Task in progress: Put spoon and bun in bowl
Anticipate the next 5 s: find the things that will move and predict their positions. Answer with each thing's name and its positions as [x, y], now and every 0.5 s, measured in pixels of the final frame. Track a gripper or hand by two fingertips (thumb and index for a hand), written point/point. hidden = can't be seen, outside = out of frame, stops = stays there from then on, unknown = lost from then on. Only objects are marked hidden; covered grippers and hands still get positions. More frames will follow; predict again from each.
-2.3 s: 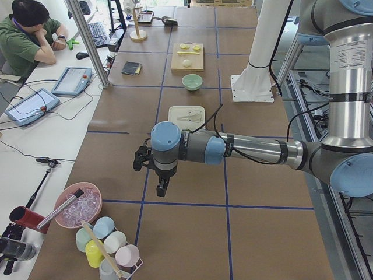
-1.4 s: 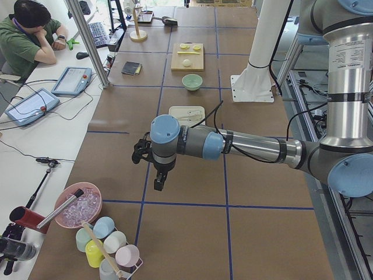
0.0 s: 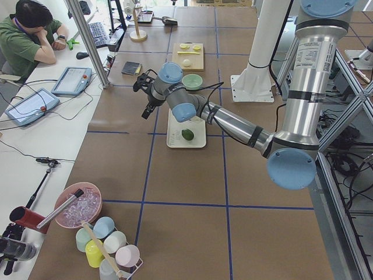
robot's left gripper: [144, 117]/[153, 104] [163, 120]/[167, 107] [174, 118]/[176, 107] [179, 120]/[179, 111] [181, 121]/[182, 112] [183, 120]/[184, 113] [184, 119]/[184, 115] [184, 112]/[184, 112] [183, 105]/[183, 105] [184, 113]/[184, 107] [184, 118]/[186, 108]

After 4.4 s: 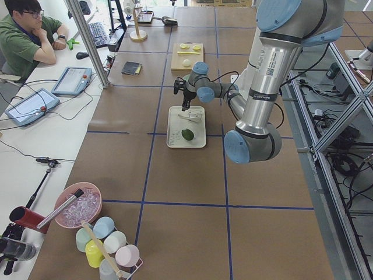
white spoon: [190, 118] [190, 118] [190, 118] [190, 118] [190, 119] [189, 119] [189, 109] [189, 95] [187, 81] [188, 80] [189, 82]
human hand on the left: [36, 30]/[44, 30] [36, 27]/[41, 23] [35, 23]/[38, 16] [36, 24]/[40, 18] [36, 26]/[42, 22] [36, 26]/[42, 23] [36, 26]/[42, 23] stops
robot's left gripper: [183, 110]/[184, 107] [184, 116]/[186, 106] [184, 122]/[187, 113] [186, 122]/[188, 114] [189, 122]/[192, 115] [190, 121]/[191, 117] [190, 116]/[191, 113] [190, 100]/[190, 97] [188, 80]/[188, 77] [189, 81]/[188, 78] [191, 84]/[190, 76]

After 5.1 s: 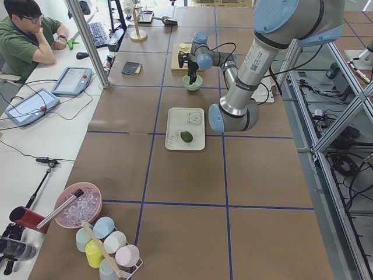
white round bun: [186, 62] [186, 62] [186, 62] [186, 62] [186, 62] [186, 62] [186, 62] [186, 62] [188, 68] [189, 77] [191, 80]
human hand on the left: [36, 28]/[41, 26] [36, 28]/[41, 26] [36, 28]/[41, 27] [42, 21]/[45, 18] [42, 20]/[44, 14] [38, 23]/[40, 15] [36, 24]/[38, 14] [35, 23]/[37, 11] stops
robot's left gripper: [191, 84]/[190, 75] [172, 91]/[177, 81] [136, 129]/[149, 119] [151, 190]/[160, 172] [168, 208]/[175, 187] stops
robot's right gripper: [173, 5]/[171, 1] [173, 5]/[171, 2] [174, 9]/[171, 5] [177, 13]/[174, 10] [182, 36]/[180, 30] [190, 56]/[188, 49] [190, 65]/[188, 59] [189, 64]/[189, 62] [187, 65]/[187, 64] [188, 68]/[188, 68] [192, 73]/[191, 67]

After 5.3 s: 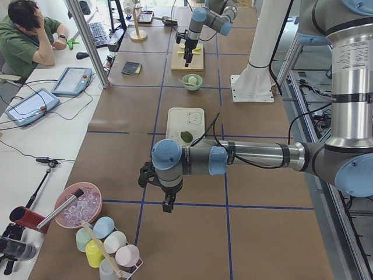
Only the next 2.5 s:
human hand on the right: [54, 44]/[53, 48] [54, 44]/[53, 48] [54, 44]/[53, 48] [55, 44]/[56, 47] stops
robot's right gripper: [187, 67]/[186, 60] [169, 39]/[166, 32] [170, 14]/[166, 8] [185, 4]/outside [191, 0]/outside [192, 2]/outside

